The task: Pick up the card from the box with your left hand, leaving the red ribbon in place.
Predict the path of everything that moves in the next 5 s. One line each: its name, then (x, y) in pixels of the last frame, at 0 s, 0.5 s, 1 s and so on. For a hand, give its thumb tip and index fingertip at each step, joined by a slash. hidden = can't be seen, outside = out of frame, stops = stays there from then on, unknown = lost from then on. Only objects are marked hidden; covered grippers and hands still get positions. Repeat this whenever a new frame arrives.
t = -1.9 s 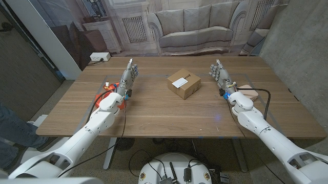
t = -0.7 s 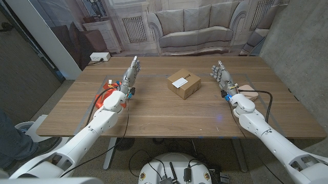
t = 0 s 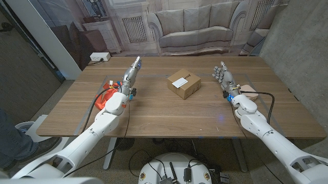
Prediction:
left robot hand: (139, 57)/(140, 59) (140, 57)/(140, 58) (142, 57)/(140, 56) (145, 59)/(141, 55) (148, 62)/(142, 55) (149, 62)/(143, 54) (151, 62)/(143, 54) (153, 64)/(145, 54) (156, 66)/(147, 55) (159, 68)/(151, 55) (161, 69)/(153, 56)

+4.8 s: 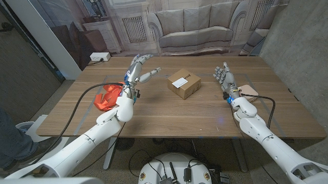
left robot hand: (161, 68)/(153, 56) (162, 71)/(155, 57) (164, 73)/(157, 59) (165, 75)/(158, 61) (165, 77)/(160, 63) (164, 81)/(162, 65) (163, 84)/(164, 67) (164, 86)/(166, 70) (165, 87)/(168, 73) (165, 86)/(169, 75) (167, 87)/(171, 76)

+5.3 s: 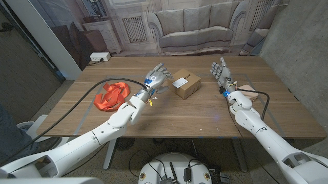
left robot hand: (168, 88)/(173, 77) (170, 87)/(174, 78) (172, 88)/(175, 79) (173, 89)/(176, 79) (173, 89)/(177, 80) (174, 89)/(178, 81) (174, 89)/(179, 82) (174, 89)/(178, 83) (173, 88)/(177, 83) stops

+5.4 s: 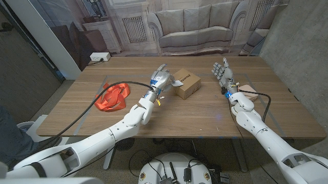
white card: (176, 83) (175, 82) (174, 81) (174, 80) (175, 79) (174, 78) (174, 75) (173, 71) (172, 68) (172, 63) (173, 58)
left robot hand: (172, 85)/(175, 82) (171, 83)/(174, 81) (171, 82)/(174, 79) (172, 80)/(174, 77) (172, 79)/(175, 76) (172, 78)/(174, 75) (172, 75)/(174, 73) (171, 72)/(173, 70) (170, 69)/(172, 66) (171, 64)/(173, 62) (171, 59)/(173, 56)

